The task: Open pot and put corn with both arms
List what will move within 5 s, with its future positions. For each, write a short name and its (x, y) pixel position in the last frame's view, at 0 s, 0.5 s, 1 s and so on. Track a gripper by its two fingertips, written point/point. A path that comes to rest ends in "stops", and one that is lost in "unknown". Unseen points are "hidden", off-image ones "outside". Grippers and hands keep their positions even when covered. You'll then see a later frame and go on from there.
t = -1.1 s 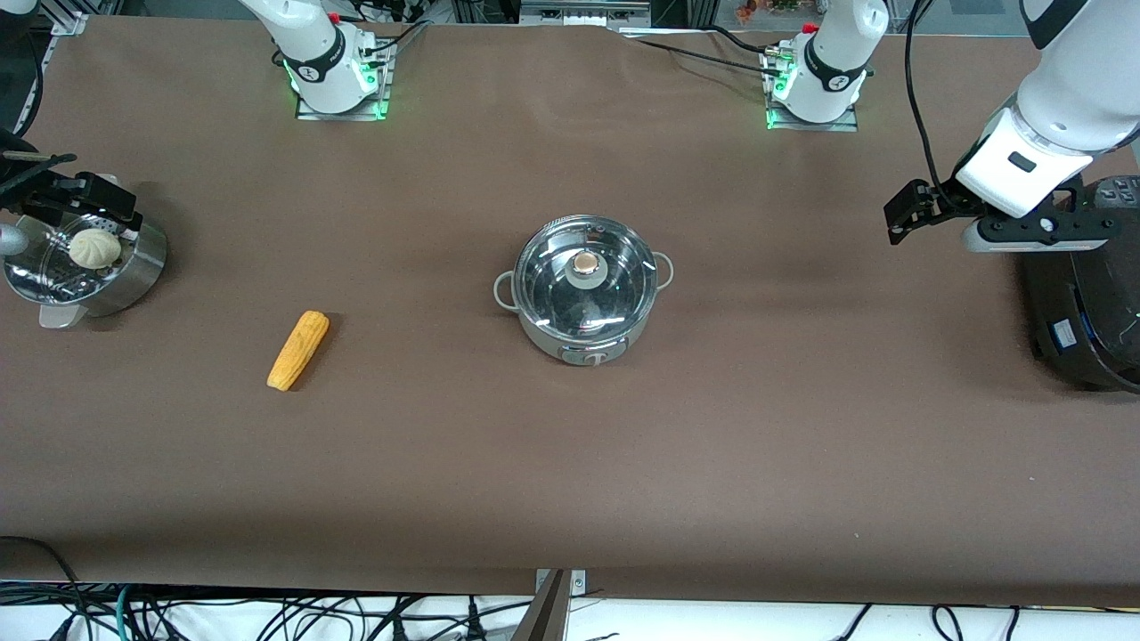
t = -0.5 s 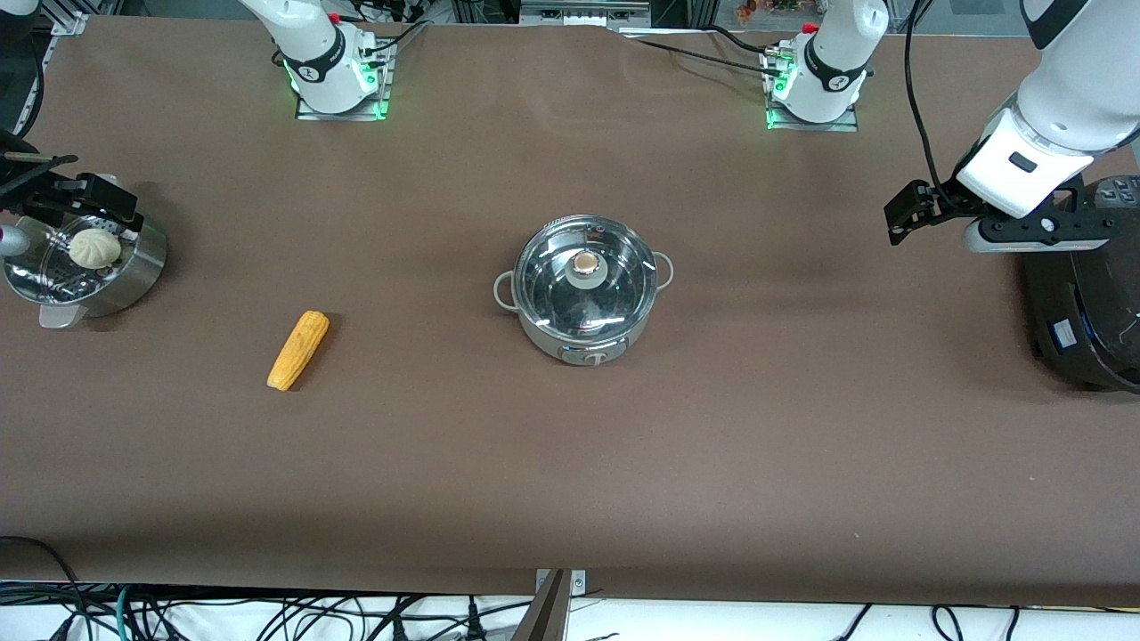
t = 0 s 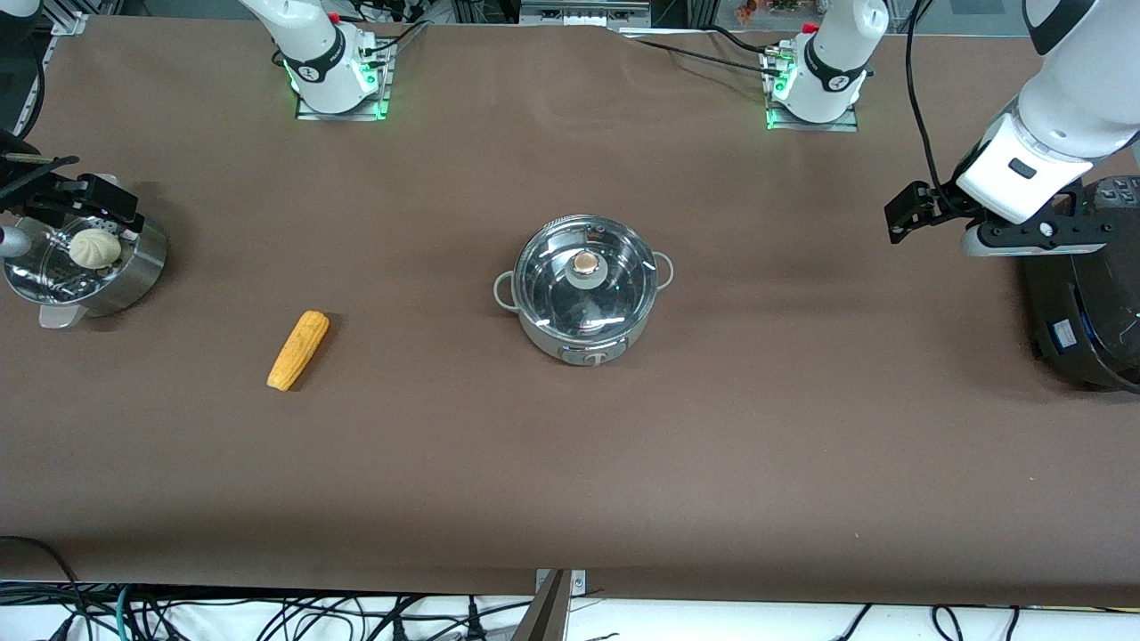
yellow corn cob: (299, 351) (299, 351) (299, 351) (299, 351) (299, 351) (299, 351) (310, 349) (308, 332) (324, 290) (469, 258) (534, 269)
glass pot lid with knob: (584, 276) (584, 276) (584, 276) (584, 276) (584, 276) (584, 276) (584, 276) (620, 277) (771, 289) (845, 335) (840, 344)
robot's left gripper: (894, 236)/(965, 234) (883, 234)/(955, 233) (871, 228)/(941, 229) (684, 218)/(747, 226) (578, 246)/(629, 259) (562, 257)/(613, 271) (568, 262)/(596, 270) (581, 257)/(610, 262) (744, 262)/(779, 269) (858, 334)/(887, 344) (828, 328)/(860, 340)
robot's right gripper: (64, 221)/(137, 226) (64, 221)/(137, 226) (89, 243)/(158, 247) (133, 283)/(195, 286) (218, 337)/(267, 345) (258, 353)/(302, 364) (297, 353)/(327, 361) (302, 341)/(323, 345) (303, 300)/(322, 298) (459, 269)/(479, 266) (560, 283)/(578, 282)

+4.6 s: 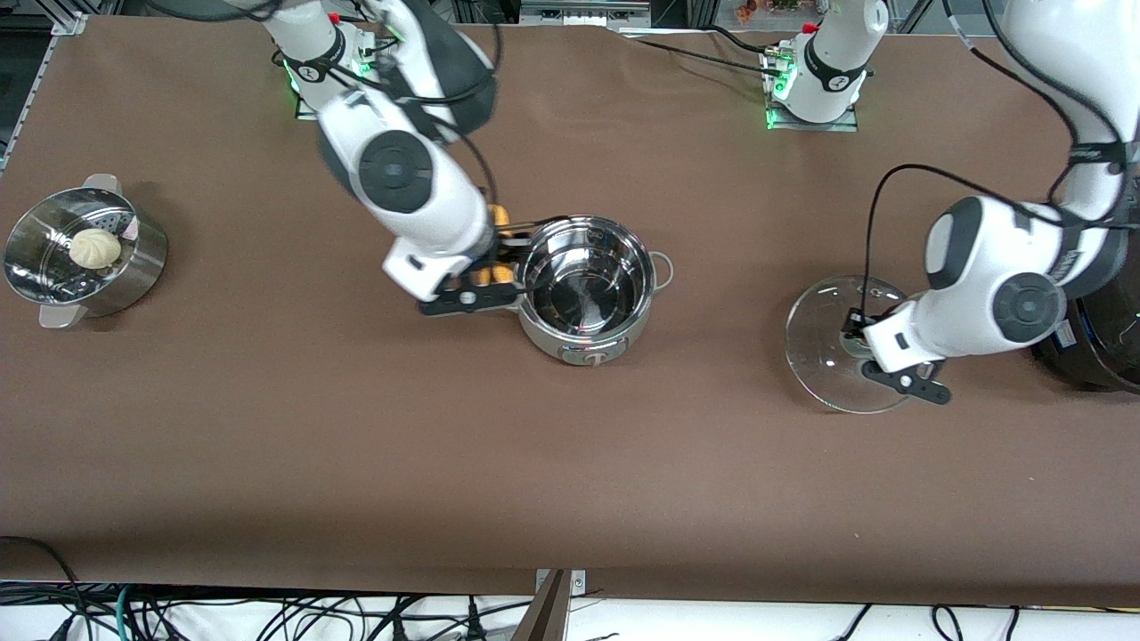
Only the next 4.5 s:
yellow corn cob: (497, 253) (542, 272) (570, 286) (571, 289) (572, 290) (565, 290) stops
glass pot lid with knob: (853, 344) (837, 344) (826, 344) stops
robot's left gripper: (850, 333)/(877, 343) (835, 327)/(873, 341) (864, 255)/(927, 267) (924, 248)/(1000, 250) (937, 253)/(1010, 253) (931, 237)/(1004, 238) (927, 223)/(999, 224) (922, 228)/(993, 231) stops
robot's right gripper: (485, 268)/(505, 265) (562, 287)/(580, 286) (564, 297)/(581, 296) (567, 300)/(584, 300) (554, 301)/(596, 300) (544, 294)/(595, 293) (381, 276)/(444, 291) (157, 275)/(216, 306) (73, 221)/(140, 239) (73, 234)/(143, 242)

